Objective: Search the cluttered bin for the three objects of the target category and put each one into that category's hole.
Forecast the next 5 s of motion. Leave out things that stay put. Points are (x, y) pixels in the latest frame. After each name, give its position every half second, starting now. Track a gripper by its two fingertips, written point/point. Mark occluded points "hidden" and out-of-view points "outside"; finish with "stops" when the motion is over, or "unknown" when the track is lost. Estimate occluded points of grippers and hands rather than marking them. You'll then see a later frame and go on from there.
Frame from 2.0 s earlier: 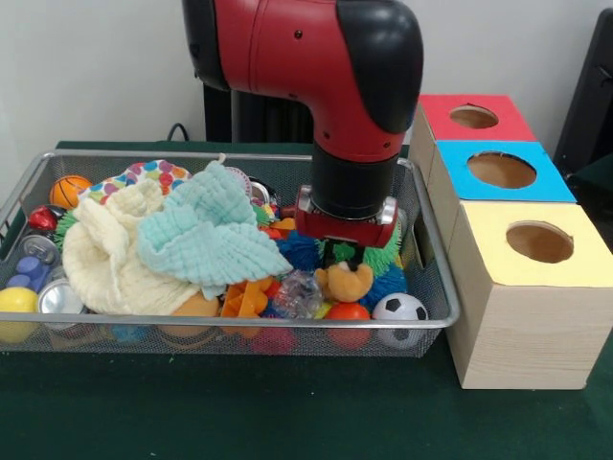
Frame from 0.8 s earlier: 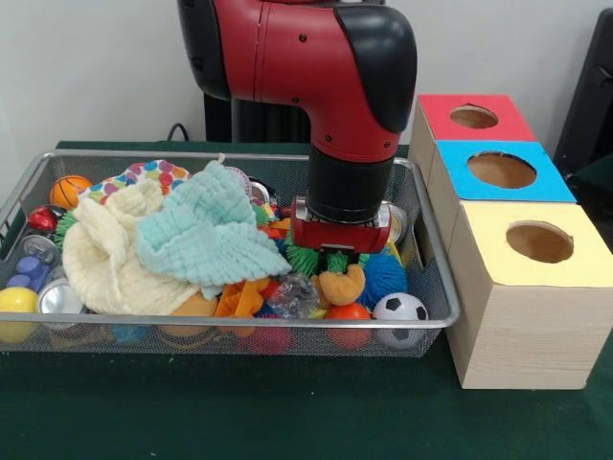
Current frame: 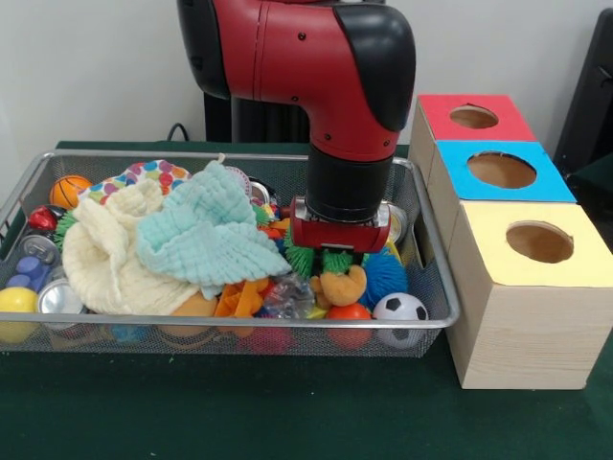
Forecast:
gripper: (331, 294)/(321, 294) (346, 296)/(312, 294) (357, 267)/(321, 265) (381, 164)/(340, 161) (380, 158)/(337, 155) (362, 209)/(320, 206) (352, 272)/(311, 269) (346, 291)/(308, 288) (333, 296)/(295, 293) (313, 297)/(303, 296) (308, 297)/(308, 297)

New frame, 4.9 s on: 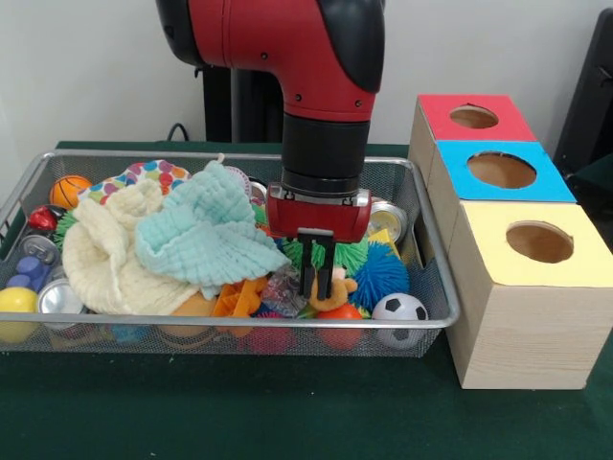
small brown plush animal: (329, 288) (331, 289) (340, 266) (353, 241) (371, 223) (387, 211) (404, 188) (417, 157) (433, 135) (466, 127) (498, 133)
green spiky rubber ball: (325, 245) (327, 245) (334, 232) (360, 221) (371, 218) stops
crushed clear plastic bottle: (285, 291) (286, 291) (297, 278) (310, 281) (312, 288) stops
gripper: (308, 297)/(308, 297) (311, 298)/(311, 298) (317, 280)/(317, 280) (333, 252)/(333, 252) (356, 234)/(356, 234) (374, 224)/(374, 224) (390, 203)/(390, 203) (400, 177)/(400, 177) (415, 155)/(415, 155) (445, 146)/(445, 146) (491, 153)/(491, 153)

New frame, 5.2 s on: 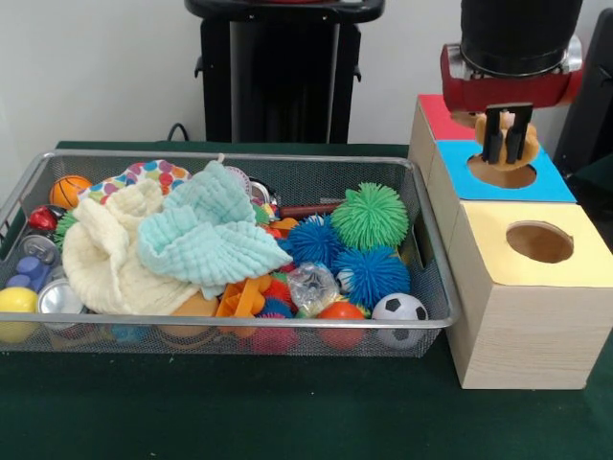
small brown plush animal: (506, 140) (484, 125) (459, 123) (432, 145) (426, 139) (426, 138) (431, 137) (438, 125) (461, 94) (461, 90) (467, 89)
gripper: (493, 162)/(493, 162) (473, 150)/(473, 150) (441, 141)/(441, 141) (414, 162)/(414, 162) (410, 153)/(410, 153) (411, 153)/(411, 153) (419, 153)/(419, 153) (432, 132)/(432, 132) (449, 107)/(449, 107) (450, 104)/(450, 104) (454, 104)/(454, 104)

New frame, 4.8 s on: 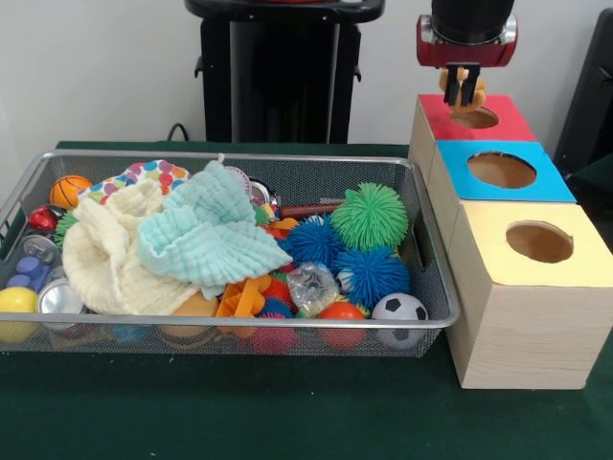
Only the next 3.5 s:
small brown plush animal: (463, 90) (482, 88) (512, 87) (491, 104) (473, 112) hidden hidden hidden
gripper: (451, 104)/(451, 104) (472, 102)/(472, 102) (510, 102)/(507, 102) (528, 105)/(495, 107) (520, 110)/(487, 111) (516, 122)/(482, 123) (499, 130)/(464, 130) (446, 159)/(410, 157)

